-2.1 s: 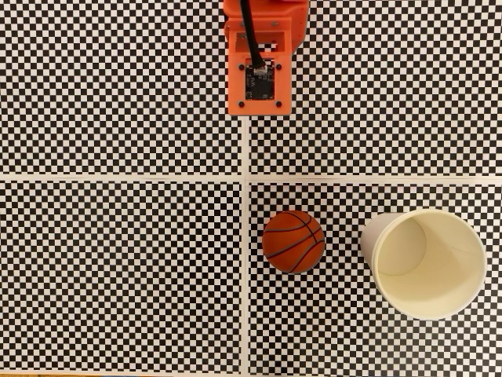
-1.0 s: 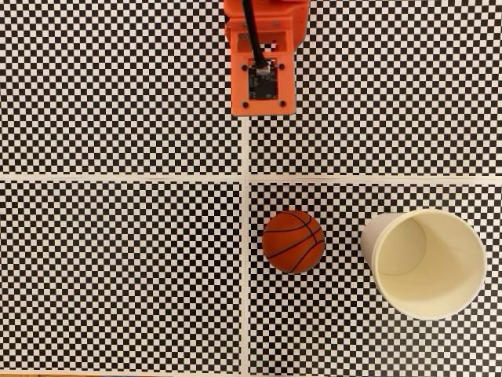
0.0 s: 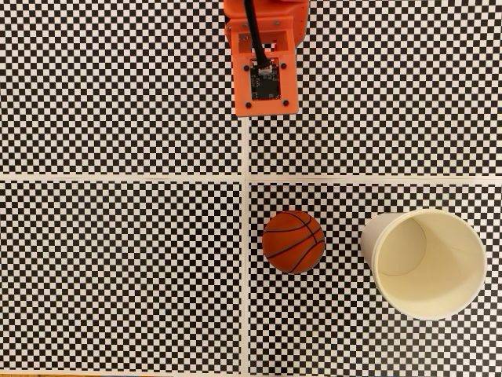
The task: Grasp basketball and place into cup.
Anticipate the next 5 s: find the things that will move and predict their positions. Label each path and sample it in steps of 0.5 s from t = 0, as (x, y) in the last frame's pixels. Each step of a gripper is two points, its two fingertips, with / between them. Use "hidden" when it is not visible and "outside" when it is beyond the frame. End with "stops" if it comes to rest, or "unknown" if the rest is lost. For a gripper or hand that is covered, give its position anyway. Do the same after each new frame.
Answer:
orange robot gripper: (257, 85)/(273, 84) (258, 86)/(275, 85) (251, 88)/(281, 83) (253, 90)/(297, 84) (256, 122)/(314, 120) (271, 169)/(342, 187) (281, 190)/(352, 232) (287, 207)/(351, 259) (292, 212)/(338, 275) (294, 215)/(324, 285) (289, 221)/(310, 292)

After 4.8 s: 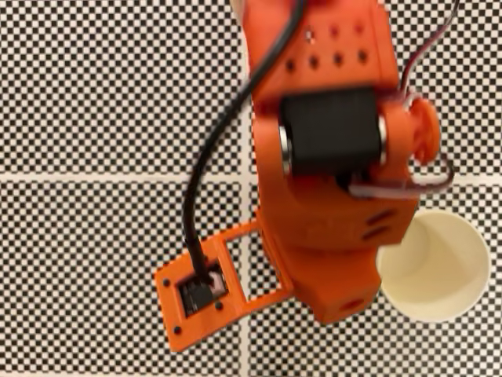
orange robot gripper: (292, 221)/(315, 291) (284, 221)/(303, 295) (282, 218)/(302, 288) (274, 216)/(291, 284) (275, 216)/(296, 283) (279, 214)/(302, 279) (280, 212)/(305, 276) (282, 212)/(309, 274) (282, 213)/(309, 273) (281, 215)/(307, 269) (274, 206)/(301, 259)

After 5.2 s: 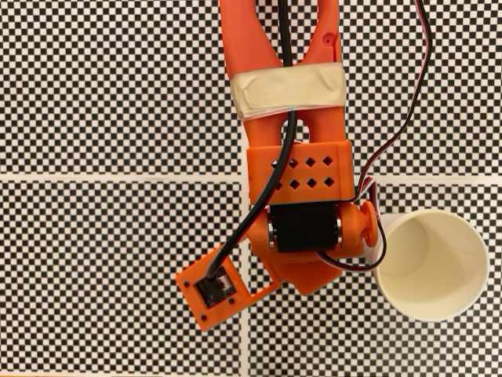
small orange basketball: hidden hidden hidden hidden (417, 191) (480, 191) (493, 255) (469, 276) (457, 282) (445, 287) (421, 259)
orange robot gripper: (271, 203)/(299, 254) (264, 199)/(299, 254) (276, 197)/(325, 244) (320, 200)/(387, 219) (363, 202)/(450, 194) (435, 209)/(500, 187) (450, 270)/(500, 247) (426, 287)/(500, 268) (415, 293)/(493, 275) (405, 298)/(485, 281) (387, 270)/(462, 259)

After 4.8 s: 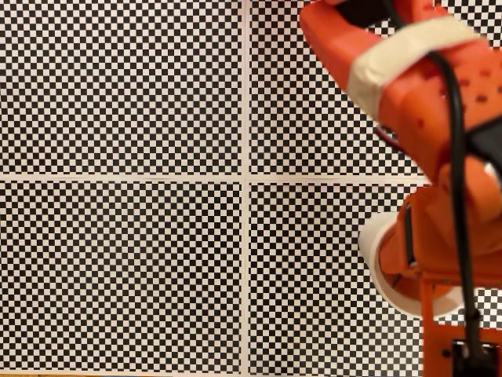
small orange basketball: (421, 260) (420, 257) (405, 254) (401, 257) stops
orange robot gripper: (387, 272)/(460, 259) (388, 268)/(465, 259) (394, 264)/(474, 258) (395, 239)/(478, 234) (271, 110)/(341, 114) (180, 31)/(209, 36) (209, 58)/(237, 64) (226, 101)/(252, 105) (239, 144)/(263, 145) (249, 142)/(269, 143) (252, 110)/(269, 110)

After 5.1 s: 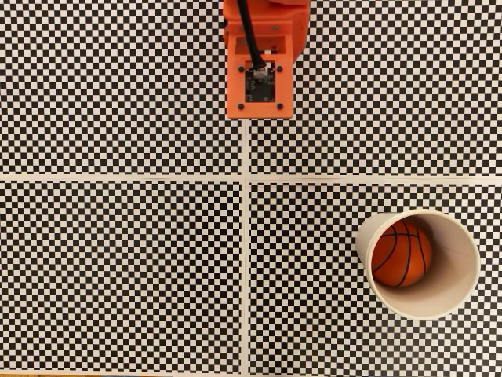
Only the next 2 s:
orange robot gripper: (253, 102)/(269, 102) (253, 90)/(268, 90) (253, 85)/(268, 85) stops

